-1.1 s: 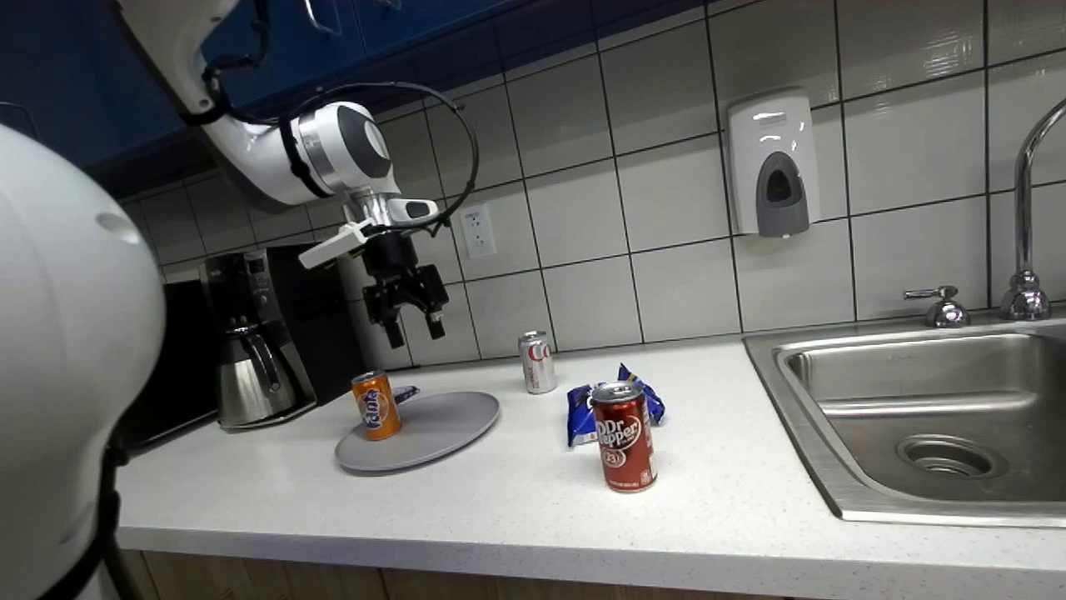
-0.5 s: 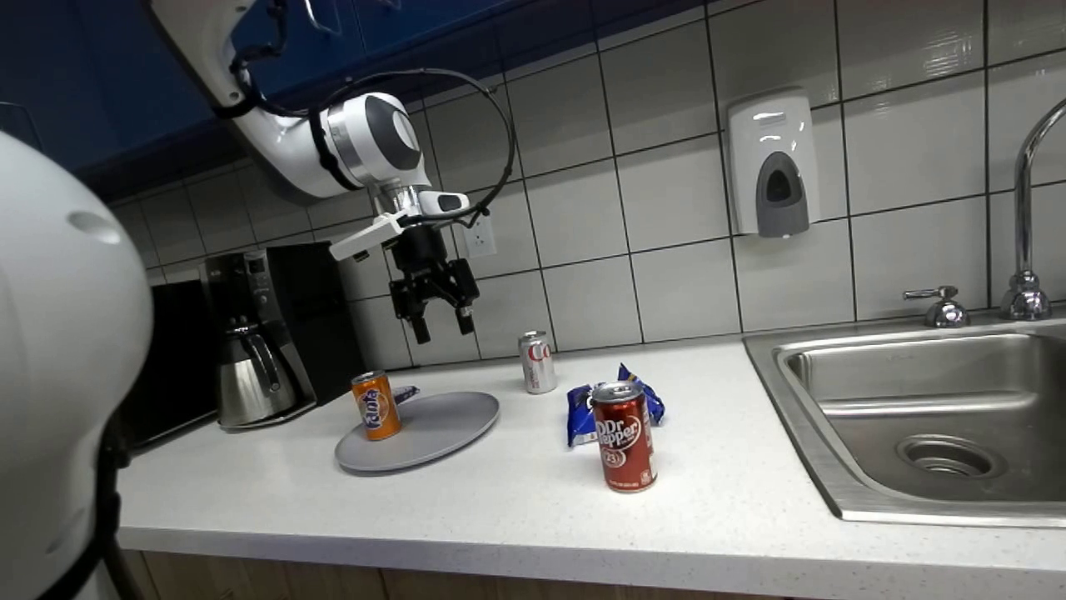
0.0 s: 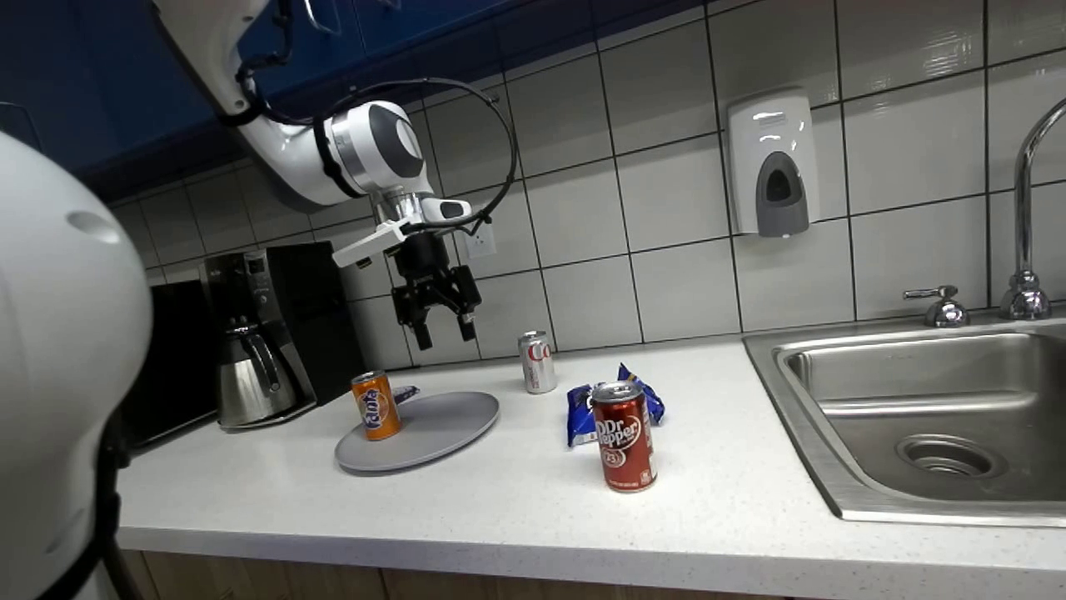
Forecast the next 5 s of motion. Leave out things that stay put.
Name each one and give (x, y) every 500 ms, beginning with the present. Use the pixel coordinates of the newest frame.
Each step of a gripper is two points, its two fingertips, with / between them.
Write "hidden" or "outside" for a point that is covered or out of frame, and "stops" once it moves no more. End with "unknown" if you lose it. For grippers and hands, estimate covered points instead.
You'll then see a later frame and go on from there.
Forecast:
silver Diet Coke can: (536, 362) (536, 362) (536, 362) (536, 362) (536, 362) (536, 362) (536, 362) (536, 362) (535, 360) (526, 358) (505, 354)
gripper: (470, 338)/(428, 348) (486, 349)/(444, 356) (504, 350)/(461, 357) (522, 349)/(480, 355) (537, 349)/(495, 356) (548, 346)/(507, 354) (552, 346)/(512, 354) (551, 350)/(522, 356) (550, 349)/(524, 354) (542, 346)/(516, 351) (520, 339)/(494, 345)

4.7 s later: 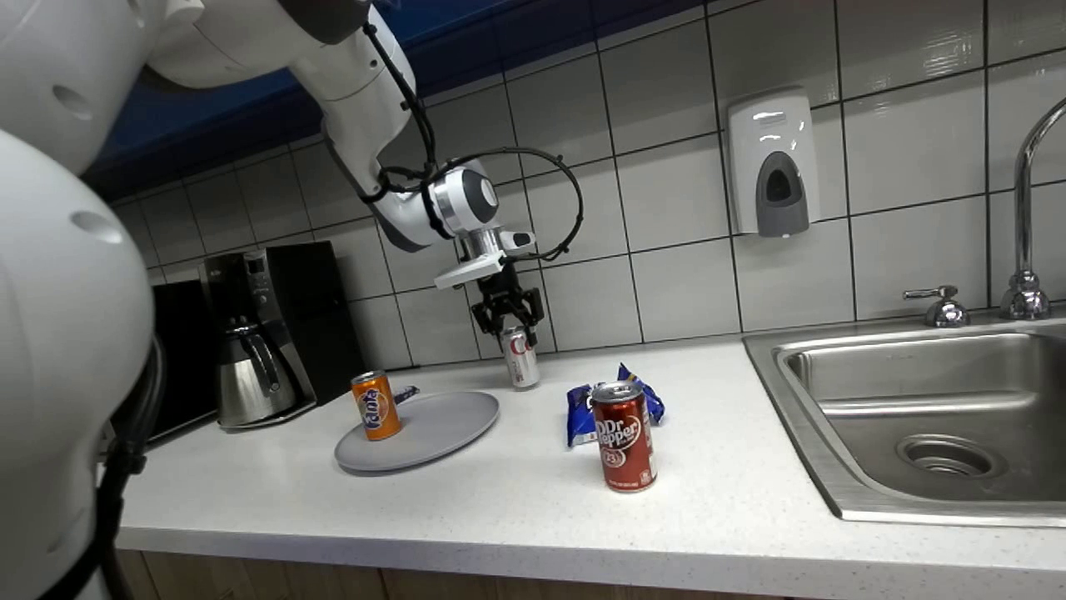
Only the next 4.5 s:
silver Diet Coke can: (520, 358) (492, 350) (466, 357) (445, 375) (435, 385) stops
gripper: (534, 345)/(508, 350) (507, 335)/(482, 341) (479, 343)/(454, 349) (456, 361)/(431, 366) (446, 375)/(420, 379) (445, 376)/(416, 380) (447, 358)/(409, 364) (427, 337)/(388, 346) (399, 331)/(360, 342) (381, 324)/(345, 337)

